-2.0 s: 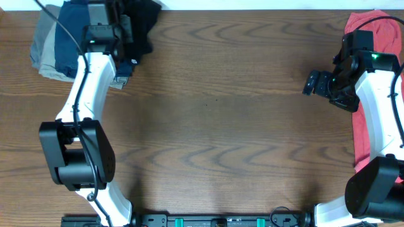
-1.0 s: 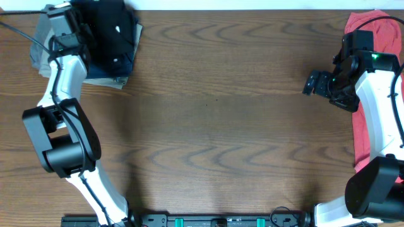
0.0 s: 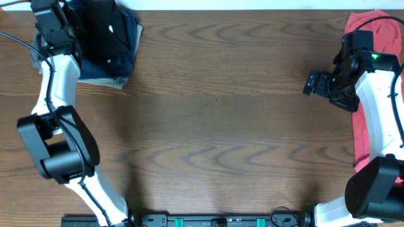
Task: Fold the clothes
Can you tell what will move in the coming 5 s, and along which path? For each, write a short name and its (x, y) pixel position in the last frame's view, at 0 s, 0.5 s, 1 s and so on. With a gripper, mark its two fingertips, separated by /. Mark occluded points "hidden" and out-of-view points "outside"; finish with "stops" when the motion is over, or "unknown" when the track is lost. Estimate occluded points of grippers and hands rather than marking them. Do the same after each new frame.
robot's left gripper: (56, 13)/(56, 12) (67, 43)/(69, 42) outside (98, 26)/(104, 23) (72, 15)/(101, 3) (74, 68)/(109, 54) (97, 138)/(130, 127) (106, 157)/(138, 146) (108, 157)/(140, 147) (112, 142)/(144, 138) (115, 132)/(146, 130)

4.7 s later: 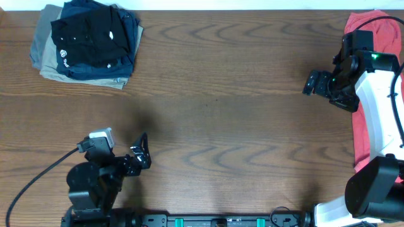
robot's left gripper: (113, 137)/(145, 134) (114, 127)/(145, 127) (114, 126)/(144, 126) (111, 129)/(141, 127) stops
robot's right gripper: (307, 92)/(337, 104) (306, 92)/(337, 104) (307, 92)/(337, 104) (306, 92)/(337, 104) (306, 92)/(337, 104) (307, 92)/(337, 104) (310, 88)/(342, 101) (326, 83)/(361, 97) (345, 99)/(385, 113) (337, 114)/(377, 120) (318, 137)/(352, 140)

